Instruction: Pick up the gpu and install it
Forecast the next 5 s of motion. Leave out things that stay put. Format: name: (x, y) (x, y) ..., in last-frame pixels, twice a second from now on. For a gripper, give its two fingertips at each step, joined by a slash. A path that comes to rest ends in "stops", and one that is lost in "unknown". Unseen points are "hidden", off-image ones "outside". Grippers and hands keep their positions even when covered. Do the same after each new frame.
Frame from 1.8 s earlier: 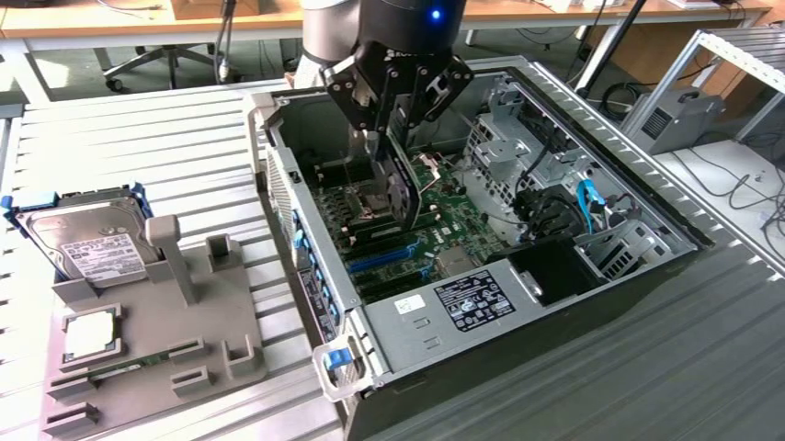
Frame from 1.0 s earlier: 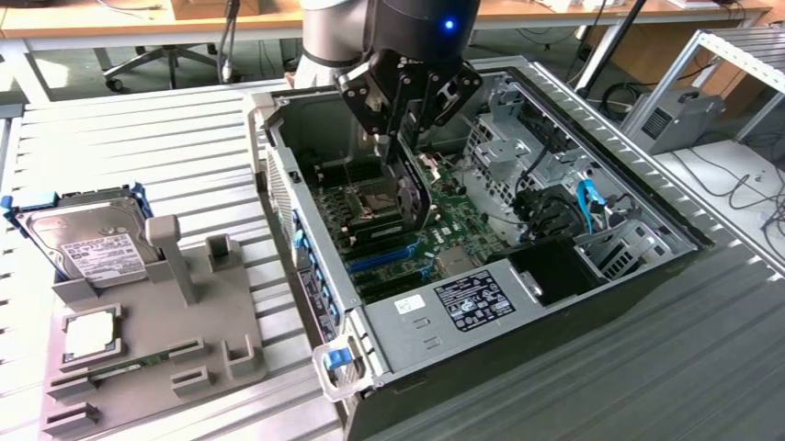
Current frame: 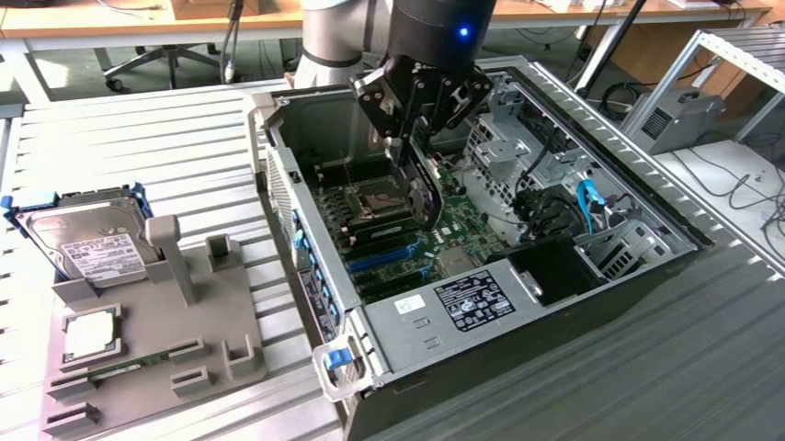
graphics card with black fan: (411, 175) (415, 175) (420, 175) (424, 176) (427, 177) (430, 178) (436, 178) (442, 179) (446, 180) (451, 180) (456, 180)
gripper: (414, 158)/(400, 160) (418, 159)/(404, 161) (422, 160)/(407, 162) (425, 161)/(411, 164) (429, 163)/(415, 165) (433, 164)/(420, 166) (438, 165)/(425, 167) (443, 165)/(430, 168) (450, 167)/(437, 169) (453, 169)/(441, 171) (458, 170)/(445, 172)

